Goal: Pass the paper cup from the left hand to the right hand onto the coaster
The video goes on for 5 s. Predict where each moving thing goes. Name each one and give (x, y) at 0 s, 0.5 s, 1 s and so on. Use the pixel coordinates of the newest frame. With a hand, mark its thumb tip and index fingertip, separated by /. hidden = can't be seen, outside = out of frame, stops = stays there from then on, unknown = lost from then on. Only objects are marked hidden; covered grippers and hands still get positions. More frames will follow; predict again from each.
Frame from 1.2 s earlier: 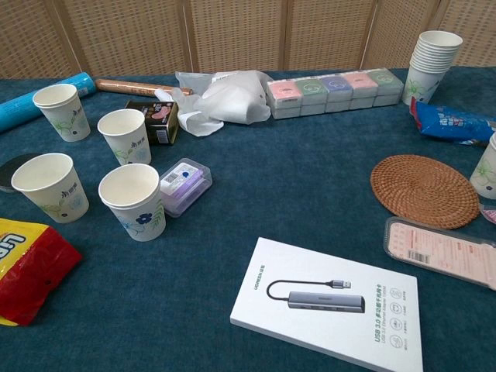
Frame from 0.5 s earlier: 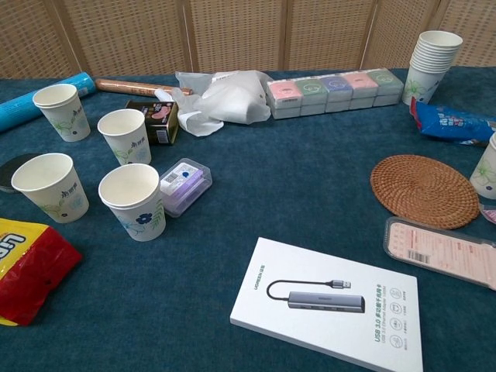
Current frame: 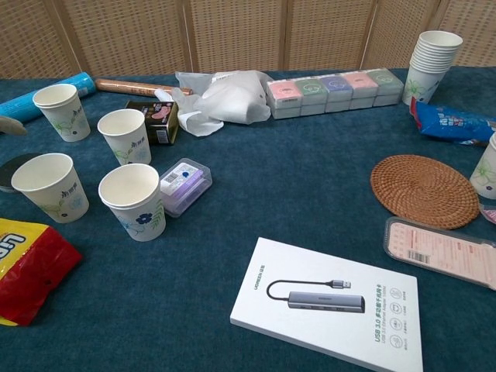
white paper cup with green flower print: (53, 188) (53, 188) (53, 188) (51, 164) (98, 111) (204, 97) (279, 138) (308, 156) (314, 157) stops
left robot hand: (0, 194)/(27, 133) (29, 197)/(71, 145) (50, 198)/(89, 146) (57, 160)/(90, 136) (100, 101)/(129, 80) (206, 87)/(228, 67) (288, 136)/(309, 115) (318, 152)/(342, 120) (295, 104)/(321, 59) (248, 57)/(277, 7) outside

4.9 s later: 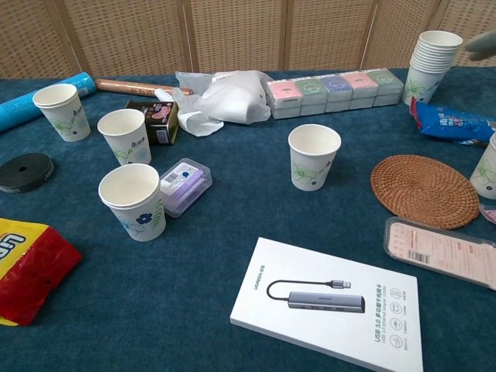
white paper cup with green flower print: (313, 157) (313, 157) (313, 157) (313, 157) (314, 161) (316, 166) (374, 130) (427, 149) (444, 160) (441, 162) (439, 163)
right robot hand: (494, 112)/(465, 48) (383, 142)/(340, 81) (325, 152)/(288, 105) (316, 167)/(278, 119) (314, 174)/(283, 134) (312, 176)/(293, 147) (367, 136)/(350, 109) (421, 155)/(400, 133) (439, 169)/(413, 151) (444, 174)/(409, 142) (442, 171)/(402, 122)

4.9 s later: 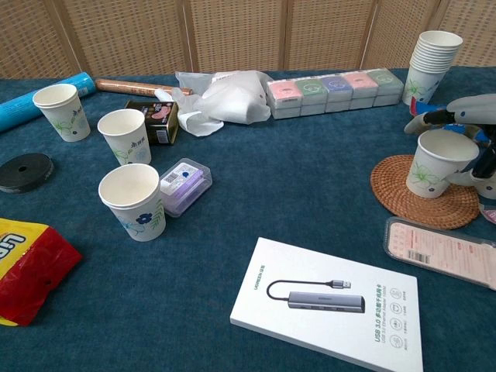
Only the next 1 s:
right robot hand: (447, 178)/(405, 131) (423, 141)/(391, 85) (477, 61)/(482, 0)

